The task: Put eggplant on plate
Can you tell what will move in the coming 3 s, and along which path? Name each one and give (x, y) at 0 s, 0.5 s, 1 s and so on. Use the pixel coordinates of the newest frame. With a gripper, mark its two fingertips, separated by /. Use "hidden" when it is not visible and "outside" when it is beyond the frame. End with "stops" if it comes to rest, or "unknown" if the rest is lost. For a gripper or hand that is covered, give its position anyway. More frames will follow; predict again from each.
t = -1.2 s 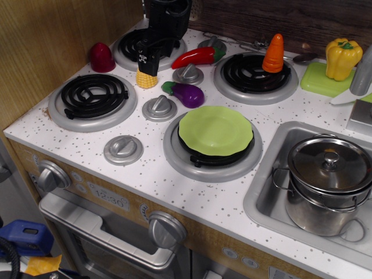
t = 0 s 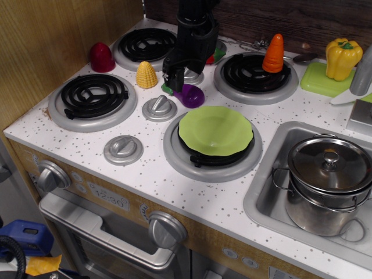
purple toy eggplant: (186, 94) (186, 94) (186, 94) (186, 94) (186, 92) (182, 84) (183, 88)
black robot gripper: (177, 91)/(197, 73) (183, 97)/(203, 79) (184, 103)/(205, 84) (186, 106)/(198, 92) (186, 104)/(195, 93) (185, 96)/(194, 85) (188, 102)/(196, 90)

